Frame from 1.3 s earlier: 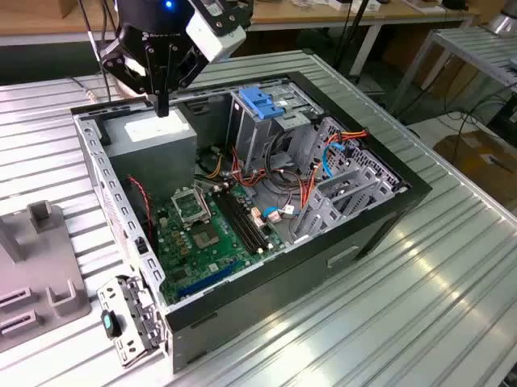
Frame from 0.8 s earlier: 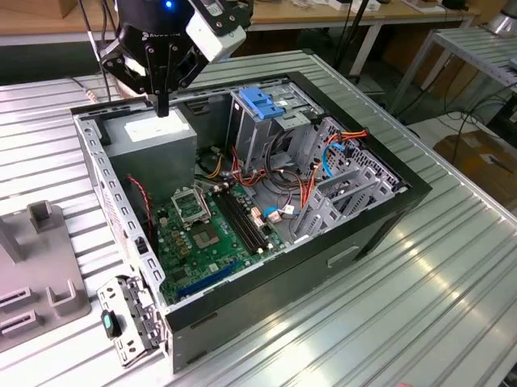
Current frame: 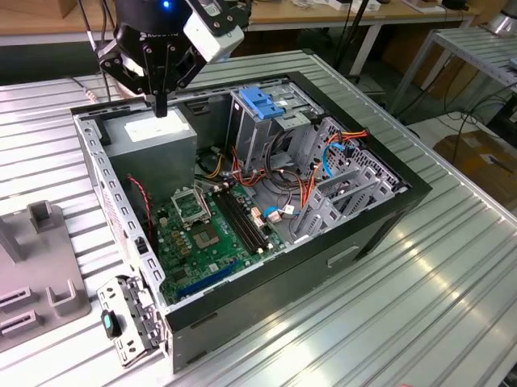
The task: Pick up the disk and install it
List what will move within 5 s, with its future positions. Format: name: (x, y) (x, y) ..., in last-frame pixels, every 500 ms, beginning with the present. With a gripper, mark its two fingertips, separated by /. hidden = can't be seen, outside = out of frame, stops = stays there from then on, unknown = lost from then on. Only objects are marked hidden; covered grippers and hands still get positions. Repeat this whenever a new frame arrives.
gripper: (163, 115)/(163, 116) (163, 115)/(163, 116) (162, 116)/(162, 116) (157, 117)/(156, 117) (152, 118)/(152, 118) (151, 118)/(150, 118) (150, 118)/(149, 119) (150, 118)/(149, 119) (149, 119)/(148, 119) (144, 120)/(143, 120) (141, 120)/(141, 120)

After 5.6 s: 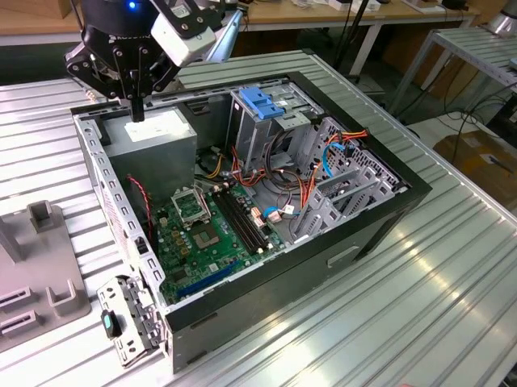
gripper: (141, 120)/(140, 120) (141, 120)/(140, 120) (139, 121)/(138, 121) (135, 122)/(134, 122) (133, 122)/(133, 122) (133, 122)/(132, 122) (131, 122)/(130, 123) (129, 123)/(128, 123) (128, 123)/(128, 123) (128, 123)/(128, 123) (124, 124)/(124, 124)

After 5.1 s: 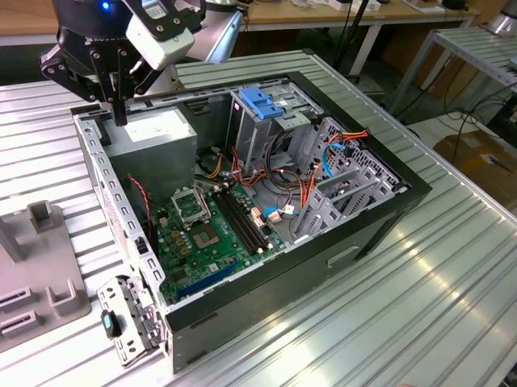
gripper: (124, 124)/(123, 124) (123, 124)/(122, 124) (122, 124)/(121, 125) (121, 125)/(121, 125) (121, 125)/(121, 125) (118, 125)/(118, 125) (105, 128)/(105, 128) (99, 130)/(98, 130) (93, 131)/(92, 131) (87, 132)/(87, 132) (84, 133)/(83, 133)

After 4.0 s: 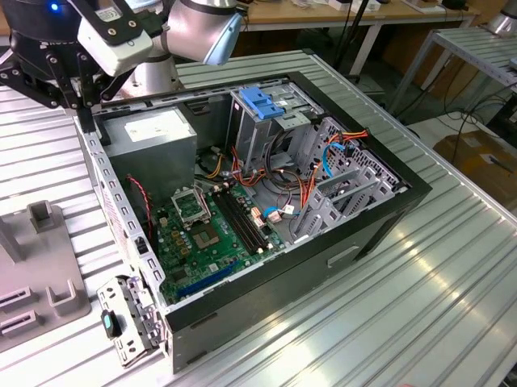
gripper: (93, 131)/(92, 131) (87, 132)/(87, 132) (84, 133)/(83, 133) (81, 133)/(81, 134) (80, 134)/(79, 134) (79, 134)/(79, 134) (78, 134)/(78, 134) (73, 135)/(72, 135) (65, 137)/(64, 137) (59, 138)/(59, 138) (54, 139)/(54, 139)

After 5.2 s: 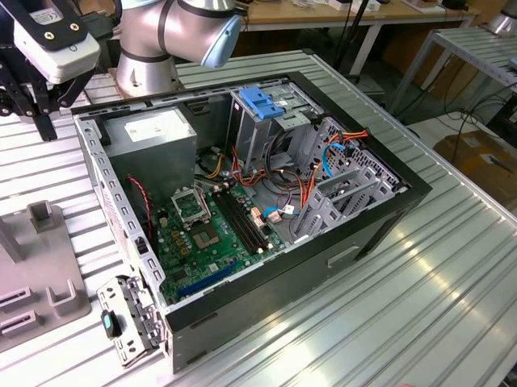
gripper: (54, 139)/(53, 140) (54, 139)/(53, 140) (52, 140)/(52, 140) (45, 141)/(44, 142) (38, 143)/(37, 143) (34, 144)/(34, 144) (31, 144)/(31, 145) (29, 145)/(29, 145) (28, 145)/(28, 145) stops

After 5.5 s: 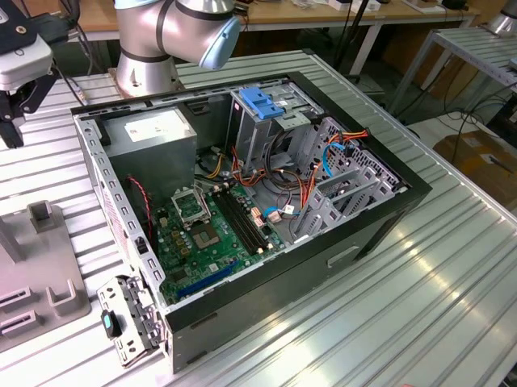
gripper: (21, 147)/(20, 147) (10, 149)/(10, 149) outside outside outside outside outside outside outside outside outside

